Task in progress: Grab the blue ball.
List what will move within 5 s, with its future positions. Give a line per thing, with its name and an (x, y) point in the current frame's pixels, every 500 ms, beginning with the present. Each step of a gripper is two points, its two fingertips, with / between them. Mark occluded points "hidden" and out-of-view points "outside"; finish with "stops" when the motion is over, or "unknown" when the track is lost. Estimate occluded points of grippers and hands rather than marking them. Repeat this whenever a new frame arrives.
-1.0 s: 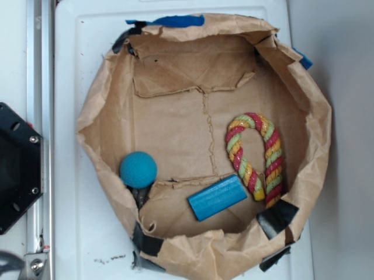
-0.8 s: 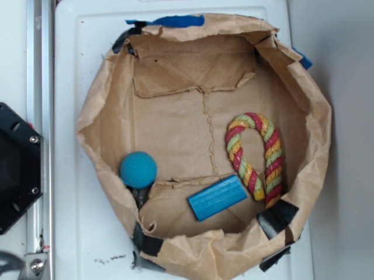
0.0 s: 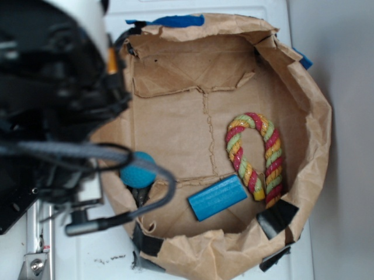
robot's right gripper: (80, 103)/(88, 188) (123, 141)/(134, 220) (129, 153)/(136, 228) (120, 153)/(126, 225) (130, 152)/(145, 218) (153, 137)/(174, 199) (189, 146)/(209, 204) (174, 154)/(185, 213) (159, 155)/(167, 215) (155, 154)/(163, 213) (153, 162)/(160, 217)

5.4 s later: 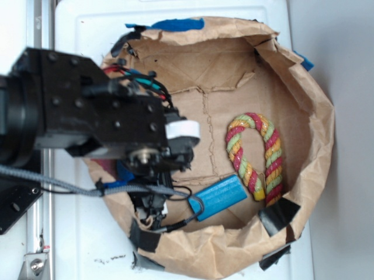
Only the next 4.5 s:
blue ball: (136, 168) (137, 167) (137, 167) (133, 166) (135, 167) (137, 167) (140, 166) (149, 164) (167, 170) (180, 175)
robot's right gripper: (145, 158)/(155, 211) (147, 157)/(157, 208) (147, 159)/(157, 210) (135, 155)/(143, 209) (136, 150)/(144, 201) (136, 156)/(143, 204) (142, 163)/(148, 198) (151, 164)/(158, 191) (174, 177)/(182, 204) (185, 183)/(195, 213)

